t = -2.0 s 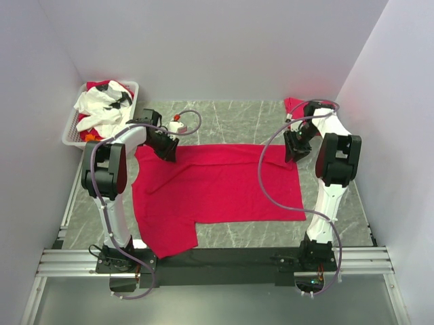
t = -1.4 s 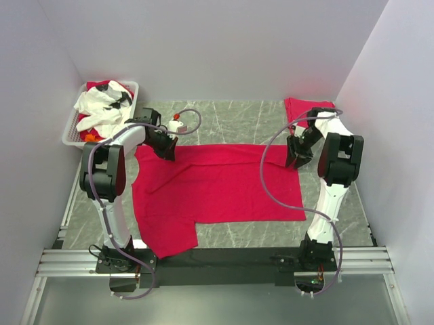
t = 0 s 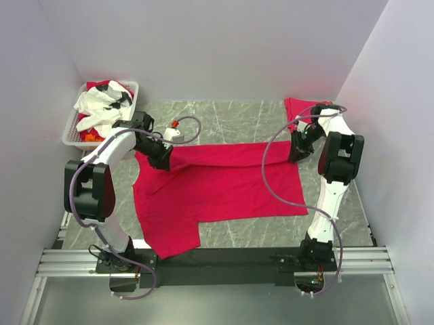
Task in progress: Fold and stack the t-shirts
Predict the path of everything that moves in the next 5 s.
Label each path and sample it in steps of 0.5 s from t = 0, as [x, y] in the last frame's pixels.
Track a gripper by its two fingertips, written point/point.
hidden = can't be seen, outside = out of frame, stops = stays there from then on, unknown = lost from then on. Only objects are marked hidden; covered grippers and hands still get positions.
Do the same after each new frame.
robot's left gripper: [171, 170]/[171, 170] [171, 170]/[171, 170] [172, 176]/[172, 176] [161, 174]/[164, 178] [149, 181]/[152, 184] [149, 187]/[150, 188] [152, 186]/[152, 186] [157, 198]/[158, 199] [164, 174]/[168, 186] [188, 174]/[188, 188] [186, 180]/[183, 190]
robot's right gripper: [289, 162]/[291, 163] [289, 162]/[289, 162] [292, 163]/[292, 163] [291, 162]/[296, 163] [268, 155]/[274, 155] [250, 157]/[255, 156] [251, 157]/[256, 156] [252, 157]/[257, 156] [254, 159]/[259, 158] [260, 157]/[265, 157] [262, 157]/[267, 157]

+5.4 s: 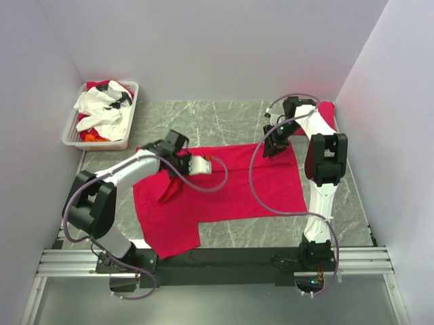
robot's left gripper: [183, 173]/[183, 173] [175, 168]/[175, 168] [168, 158]/[172, 159] [171, 165]/[178, 173] [175, 169]/[178, 177] [188, 174]/[189, 176] [176, 166]/[179, 169] [157, 178]/[158, 178] [163, 191]/[164, 193] [164, 198]/[165, 202] [154, 171]/[158, 172]

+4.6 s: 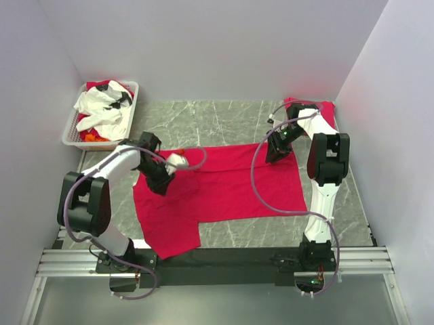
red t-shirt: [210, 190] [210, 190] [208, 176] [207, 171] [207, 171] [207, 171] [207, 171] [205, 174] [204, 172] [206, 166] [209, 160]
robot's left gripper: [164, 191]/[165, 194] [154, 171]/[158, 172] [154, 148]/[158, 148] [140, 142]/[147, 146] [139, 191]/[143, 197] [138, 194]/[141, 201] [141, 199]/[143, 207] [141, 208]/[141, 208] [135, 203]/[135, 203] [138, 180]/[138, 180] [140, 164]/[140, 164]
robot's right gripper: [266, 163]/[270, 163] [271, 161]/[274, 160] [272, 151]/[275, 151] [273, 156]/[282, 153] [282, 203]/[288, 197] [287, 207]/[291, 201] [290, 204]/[290, 204] [291, 203]/[291, 203] [294, 197]/[294, 197] [290, 175]/[290, 175] [288, 159]/[288, 159]

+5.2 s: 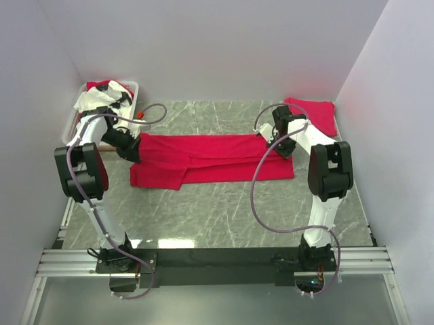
robot's left gripper: [140, 162]/[140, 162] [142, 158]/[142, 158] [143, 156]/[143, 156] [144, 151]/[148, 153] [140, 152]/[147, 159] [166, 170]/[170, 182] [170, 170]/[171, 175] [171, 168]/[172, 180] [175, 170]/[176, 179] [175, 167]/[175, 168] [176, 165]/[176, 165]
robot's right gripper: [286, 159]/[286, 159] [286, 160]/[286, 160] [285, 158]/[285, 158] [285, 156]/[288, 153] [277, 159]/[280, 157] [272, 170]/[275, 168] [273, 169]/[276, 168] stops

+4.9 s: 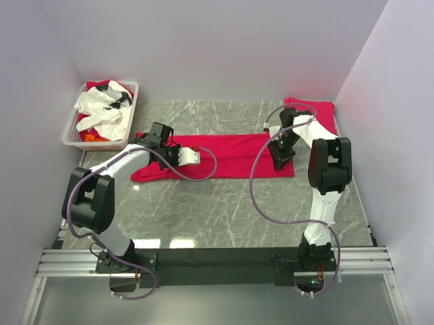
robot's left gripper: [176, 163]/[176, 164] [176, 157]/[176, 157] [172, 124]/[174, 132] [148, 145]/[152, 149] [151, 176]/[153, 179] [144, 139]/[149, 143] [145, 155]/[150, 159] [144, 163]/[150, 166] [145, 161]/[146, 161] [142, 148]/[145, 150] [148, 154]/[149, 156]
robot's right gripper: [276, 170]/[278, 170] [276, 171]/[279, 170] [275, 172]/[278, 171] [276, 179]/[277, 179] [282, 184]/[284, 184] [280, 176]/[282, 176] [278, 171]/[280, 170] [278, 174]/[280, 173] [278, 174]/[280, 173] [278, 174]/[280, 174] [275, 163]/[276, 162]

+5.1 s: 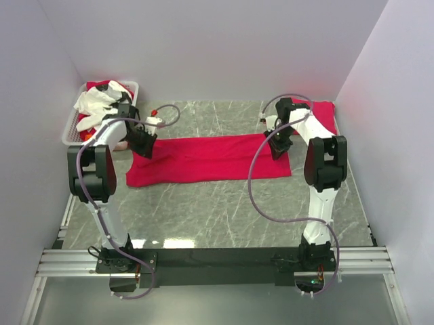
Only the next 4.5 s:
red t-shirt: [209, 159] [214, 166] [222, 171] [224, 163] [210, 177] [208, 179] [212, 174] stops
robot's left gripper: [150, 157]/[152, 158] [152, 170]/[156, 171] [154, 167]/[156, 167] [169, 126]/[171, 127] [160, 111]/[167, 112] [182, 137]/[186, 138] [200, 130]/[205, 132] [197, 121]/[206, 124] [157, 136]/[166, 148] [175, 221]/[171, 237]
robot's right gripper: [274, 160]/[275, 159] [278, 181]/[279, 181] [279, 188]/[279, 188] [271, 193]/[271, 193] [230, 227]/[231, 226] [234, 204]/[235, 203] [242, 205]/[243, 205] [228, 208]/[229, 208] [232, 198]/[235, 193] [248, 239]/[244, 228]

